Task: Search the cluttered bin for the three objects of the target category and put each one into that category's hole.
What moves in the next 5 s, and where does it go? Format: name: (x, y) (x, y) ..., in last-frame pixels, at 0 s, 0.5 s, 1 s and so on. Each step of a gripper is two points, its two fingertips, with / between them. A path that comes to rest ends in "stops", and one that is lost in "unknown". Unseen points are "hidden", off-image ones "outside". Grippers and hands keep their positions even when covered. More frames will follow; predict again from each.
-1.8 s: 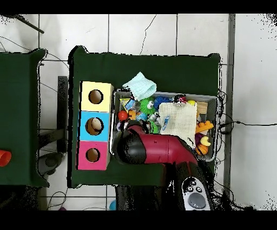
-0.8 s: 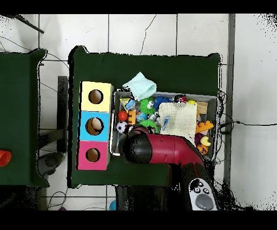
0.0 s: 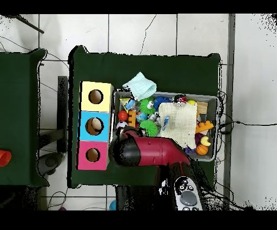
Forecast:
gripper: (129, 128)/(138, 128) (127, 133)/(135, 133) (127, 137)/(136, 137) (128, 139)/(136, 138) (131, 139)/(139, 139) stops

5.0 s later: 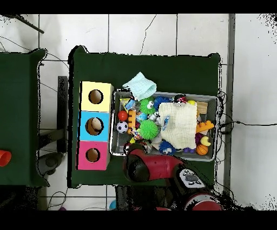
polka-dot party blower: (136, 137) (136, 137) (136, 137) (136, 137) (137, 137) (137, 137) (137, 136) (137, 134) (139, 130) (138, 128) (134, 129)
green spiky ball: (148, 129) (148, 129) (148, 129) (149, 129) (148, 129) (148, 128) (148, 128) (149, 127) (150, 124) (150, 121) (147, 126)
gripper: (131, 141)/(139, 140) (131, 140)/(139, 139) (129, 142)/(136, 141) (130, 144)/(137, 144) (132, 144)/(136, 144) (132, 144)/(136, 144) (132, 144)/(136, 144) (134, 143)/(138, 142) (137, 139)/(141, 139) (139, 137)/(143, 137) (137, 137)/(145, 137)

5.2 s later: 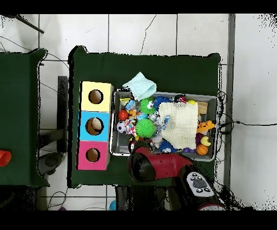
gripper: (137, 137)/(145, 137) (137, 137)/(145, 136) (140, 136)/(148, 136) (140, 134)/(148, 134) (131, 135)/(140, 134) (126, 137)/(135, 136) (126, 137)/(134, 136) (126, 134)/(135, 134) (127, 132)/(135, 131) (130, 131)/(139, 130) (133, 125)/(142, 125)

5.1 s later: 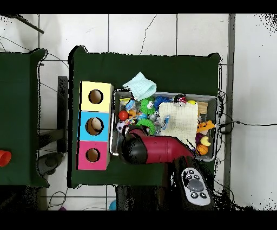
gripper: (133, 124)/(142, 124) (134, 119)/(143, 119) (130, 115)/(139, 115) (129, 114)/(138, 114) (131, 117)/(139, 117) (130, 118)/(139, 118) (132, 121)/(140, 120) (138, 120)/(138, 120) (139, 120)/(139, 120) (138, 120)/(142, 120) (135, 120)/(143, 120)

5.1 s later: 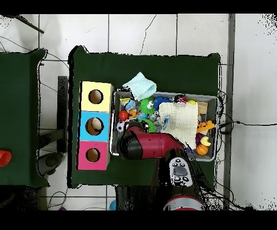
gripper: (135, 120)/(143, 120) (134, 122)/(142, 121) (134, 122)/(142, 121) (134, 120)/(143, 120) (135, 116)/(143, 116) (132, 115)/(141, 115) (131, 118)/(140, 117) (131, 118)/(140, 118) (130, 118)/(139, 118) stops

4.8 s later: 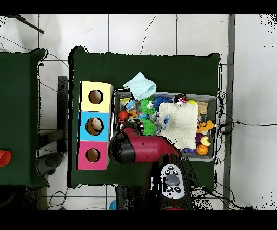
gripper: (130, 119)/(139, 119) (129, 122)/(137, 121) (128, 124)/(137, 123) (128, 124)/(137, 123) (128, 123)/(136, 123) (127, 122)/(136, 122) (127, 122)/(135, 122) (127, 123)/(135, 122) (127, 122)/(135, 121) (128, 122)/(133, 122) (131, 124)/(131, 124)

